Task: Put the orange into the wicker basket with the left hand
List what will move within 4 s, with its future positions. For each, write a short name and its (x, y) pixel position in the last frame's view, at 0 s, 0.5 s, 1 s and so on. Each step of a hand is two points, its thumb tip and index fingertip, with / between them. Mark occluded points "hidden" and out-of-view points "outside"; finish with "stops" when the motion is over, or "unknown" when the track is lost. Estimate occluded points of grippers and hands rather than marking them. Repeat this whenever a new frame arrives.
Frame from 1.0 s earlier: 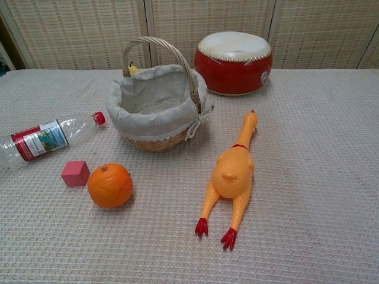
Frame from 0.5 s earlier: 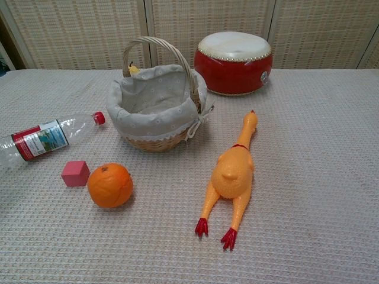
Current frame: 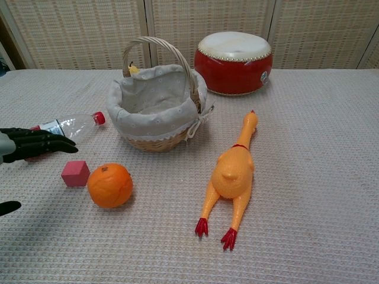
orange: (110, 186) (110, 186) (110, 186) (104, 178) (100, 103) (162, 75) (155, 75) (161, 109) (179, 109)
left robot hand: (20, 205)/(76, 150) (60, 214)/(114, 165) (99, 217)/(145, 173) (98, 199)/(130, 170) (98, 127)/(130, 89) (162, 95)/(185, 63) (156, 93)/(176, 57) (104, 90)/(121, 49) (53, 98)/(79, 47)

